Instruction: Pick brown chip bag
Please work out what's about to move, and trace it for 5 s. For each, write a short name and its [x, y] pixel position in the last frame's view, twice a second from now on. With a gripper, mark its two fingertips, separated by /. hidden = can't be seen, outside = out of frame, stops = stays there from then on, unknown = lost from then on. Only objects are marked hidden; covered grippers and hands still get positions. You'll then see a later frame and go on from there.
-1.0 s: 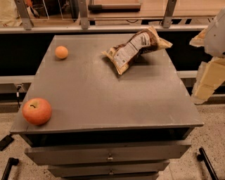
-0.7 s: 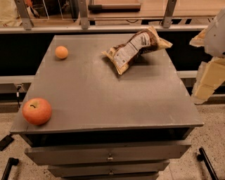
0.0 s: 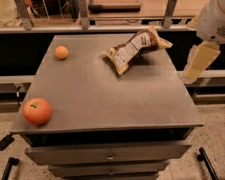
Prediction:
brown chip bag: [135, 49] [135, 49] [135, 49] [135, 49] [135, 49] [134, 50] [133, 51] [132, 52] [131, 51] [126, 49] [121, 47]
robot gripper: [186, 81]/[188, 27] [175, 64]/[181, 16] [164, 55]/[174, 13] [158, 58]/[166, 21] [149, 62]/[156, 29] [149, 59]/[153, 32] [148, 56]/[150, 35] [148, 53]/[148, 38] [148, 51]/[147, 42] [143, 47]/[142, 40] [137, 41]/[136, 33]

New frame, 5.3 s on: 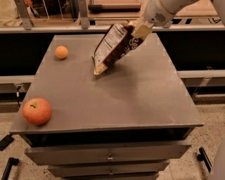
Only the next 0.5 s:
brown chip bag: [118, 45] [116, 41]
robot gripper: [133, 36]/[133, 29] [129, 27]/[128, 20]

